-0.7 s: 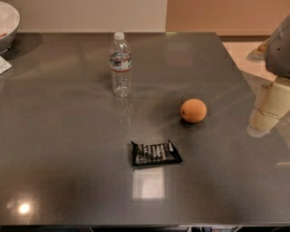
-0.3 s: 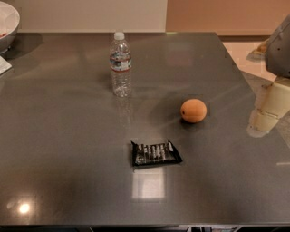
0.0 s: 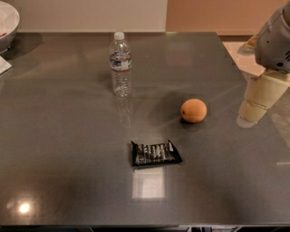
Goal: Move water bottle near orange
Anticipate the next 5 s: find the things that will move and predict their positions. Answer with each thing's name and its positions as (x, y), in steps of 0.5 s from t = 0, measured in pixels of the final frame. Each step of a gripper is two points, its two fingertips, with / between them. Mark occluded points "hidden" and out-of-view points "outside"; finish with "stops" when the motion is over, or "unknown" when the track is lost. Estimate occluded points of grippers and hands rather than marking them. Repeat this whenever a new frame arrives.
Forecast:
robot gripper: (244, 123)/(240, 51) (214, 106)/(215, 43) (186, 92)/(191, 36) (161, 82)/(169, 33) (147, 79)/(157, 34) (136, 77)/(149, 35) (127, 74)/(143, 36) (120, 72)/(137, 35) (115, 69)/(131, 37) (114, 65)/(125, 44) (119, 61)/(126, 50)

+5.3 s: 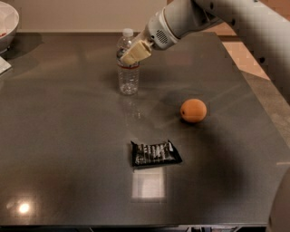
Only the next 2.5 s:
clear plastic water bottle: (128, 63) (142, 67) (156, 72) (162, 74) (167, 77) (171, 78)
robot gripper: (123, 60)/(129, 50) (136, 64)/(142, 53) (150, 70)/(156, 58) (156, 72)/(162, 61) (162, 75)/(169, 63) (166, 77)/(173, 65)

